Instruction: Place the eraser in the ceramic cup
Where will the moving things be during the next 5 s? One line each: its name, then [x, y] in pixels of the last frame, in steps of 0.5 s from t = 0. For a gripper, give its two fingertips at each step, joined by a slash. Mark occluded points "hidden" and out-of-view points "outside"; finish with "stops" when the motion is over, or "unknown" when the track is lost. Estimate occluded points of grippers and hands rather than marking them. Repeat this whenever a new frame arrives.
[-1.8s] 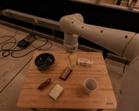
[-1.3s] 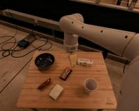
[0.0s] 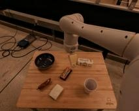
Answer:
robot's right gripper: [73, 68]/[66, 56] [73, 68]/[66, 56] [72, 69]/[65, 57] [68, 74]/[60, 61] [68, 79]/[59, 68] [69, 79]/[60, 70] [69, 80]/[60, 71] [69, 80]/[61, 71] [71, 80]/[64, 71] [69, 76]/[66, 72] [69, 73]/[69, 73]

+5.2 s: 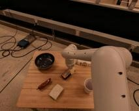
black eraser with orange label: [68, 73] [71, 68] [76, 65] [85, 69] [90, 75] [93, 79] [95, 80] [97, 80] [97, 80] [97, 79] [91, 84]
robot's right gripper: [70, 72]/[70, 72] [72, 68]/[72, 67] [79, 65]/[78, 64] [87, 68]/[86, 67] [93, 74]/[93, 73] [97, 77]/[96, 76] [99, 79]/[99, 78] [99, 78]/[98, 78] [100, 81]/[96, 74] [103, 84]/[95, 70] [103, 84]/[95, 70]

